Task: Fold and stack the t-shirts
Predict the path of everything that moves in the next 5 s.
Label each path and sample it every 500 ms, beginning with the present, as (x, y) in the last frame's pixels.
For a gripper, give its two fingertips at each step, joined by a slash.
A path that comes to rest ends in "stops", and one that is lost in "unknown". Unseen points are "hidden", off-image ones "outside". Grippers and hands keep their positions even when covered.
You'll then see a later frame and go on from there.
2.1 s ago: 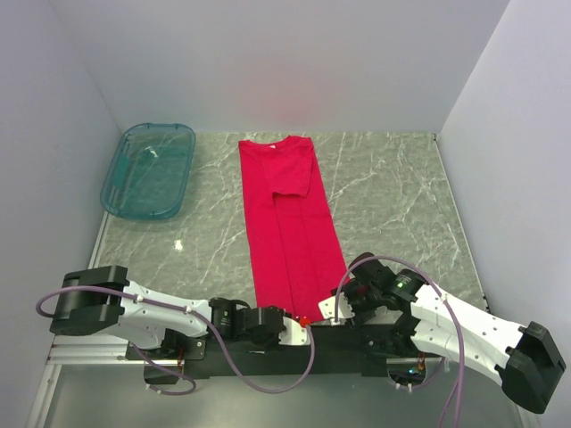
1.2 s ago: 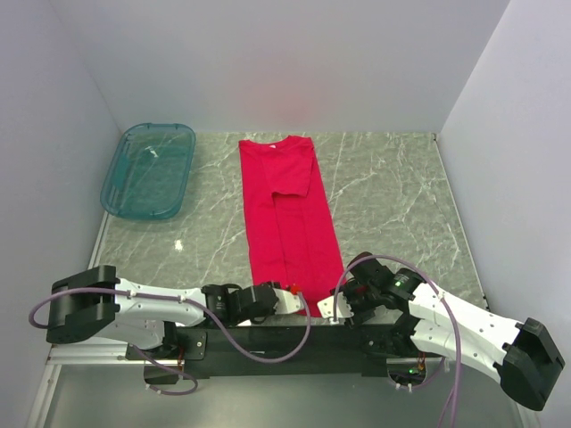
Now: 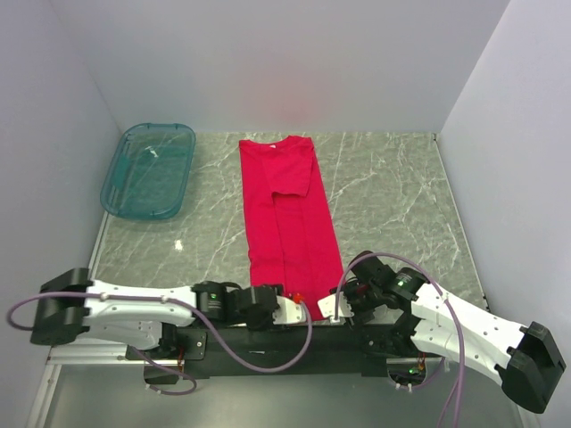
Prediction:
red t-shirt: (289, 227) (289, 227) (289, 227) (289, 227) (289, 227) (289, 227) (288, 222) (287, 207) (287, 198) (286, 195) (286, 193)
robot's left gripper: (270, 297)/(271, 316) (268, 306)/(268, 324) (273, 313)/(273, 317) (271, 314)/(271, 314) (271, 314)/(271, 314) (271, 313)/(271, 313) (271, 311)/(271, 311) (265, 251)/(265, 251) (265, 203)/(265, 203) (263, 197)/(263, 197) (264, 191)/(264, 191)
robot's right gripper: (348, 318)/(339, 300) (347, 318)/(339, 299) (346, 317)/(339, 298) (346, 314)/(340, 297) (348, 319)/(341, 304) (344, 315)/(341, 307) (342, 304)/(342, 304) (332, 242)/(332, 242) (326, 205)/(326, 205) (323, 195)/(323, 195) (322, 191)/(322, 191)

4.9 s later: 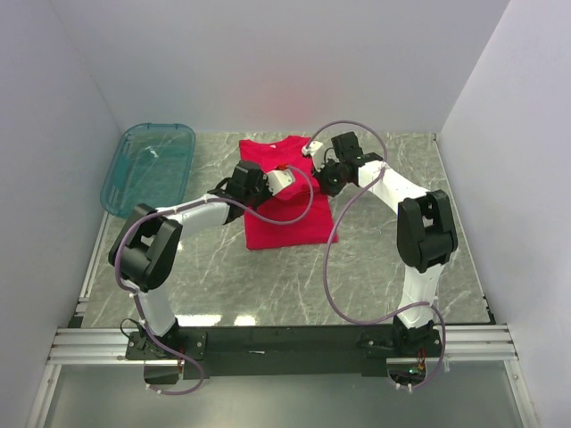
red t-shirt: (286, 193) (286, 193) (286, 193) (286, 193) (286, 193) (286, 193) (285, 193) (285, 199) (288, 210) (291, 199) (291, 190)
robot's left gripper: (263, 192)/(263, 192) (263, 193)/(263, 193) (257, 185)/(264, 197) (246, 159)/(263, 186) (258, 240)/(259, 267) (256, 231)/(259, 248) (255, 238)/(255, 238) (266, 257)/(266, 257) (254, 255)/(254, 255) (251, 186)/(251, 186) (249, 174)/(249, 174)
robot's right gripper: (322, 192)/(322, 192) (321, 192)/(321, 192) (318, 188)/(323, 183) (333, 211)/(338, 195) (330, 244)/(327, 226) (329, 244)/(326, 227) (328, 240)/(326, 229) (332, 245)/(332, 245) (335, 236)/(335, 236) (320, 171)/(320, 171) (319, 163)/(319, 163)

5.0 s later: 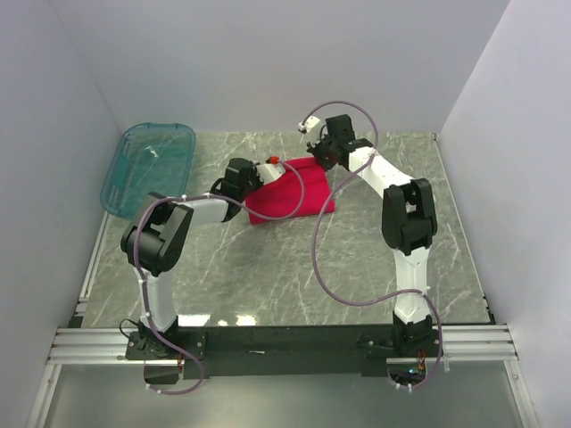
red t-shirt: (291, 190) (290, 188) (289, 187) (287, 186) (286, 186) (286, 186) (286, 186) (286, 186) (318, 184) (362, 182) (397, 180)
robot's left gripper: (249, 173)/(249, 173) (248, 167)/(248, 167) (248, 166)/(248, 166) (218, 125)/(243, 133) (268, 207)/(272, 205) (265, 212)/(271, 209) (223, 161)/(245, 159) (184, 208)/(210, 204) (182, 223)/(206, 217) (187, 227)/(211, 223) (192, 226)/(215, 222)
robot's right gripper: (319, 163)/(319, 163) (318, 160)/(318, 160) (317, 157)/(318, 156) (312, 173)/(323, 164) (302, 197)/(303, 196) (308, 199)/(310, 199) (323, 180)/(338, 179) (318, 188)/(333, 189) (329, 193)/(329, 193) (414, 188)/(418, 189) (421, 190)/(446, 189)

